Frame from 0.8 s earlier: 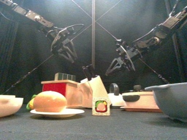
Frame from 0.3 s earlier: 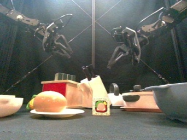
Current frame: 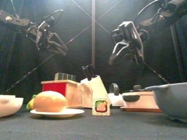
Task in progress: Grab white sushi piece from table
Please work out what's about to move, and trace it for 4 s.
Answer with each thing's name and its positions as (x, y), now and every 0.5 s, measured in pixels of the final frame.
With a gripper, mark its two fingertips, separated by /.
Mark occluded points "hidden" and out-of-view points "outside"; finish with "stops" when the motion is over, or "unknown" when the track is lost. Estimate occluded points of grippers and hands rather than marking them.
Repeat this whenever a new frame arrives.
left gripper: (67, 49)/(65, 55) (62, 51)/(60, 57) (60, 53)/(58, 58) (60, 53)/(58, 59) (60, 54)/(57, 59) stops
right gripper: (110, 64)/(112, 65) (113, 63)/(115, 64) (114, 76)/(116, 76) (107, 82)/(113, 85) (100, 88)/(111, 93) (94, 92)/(109, 96) (90, 97)/(108, 99) (91, 100)/(108, 101) (93, 103)/(107, 104)

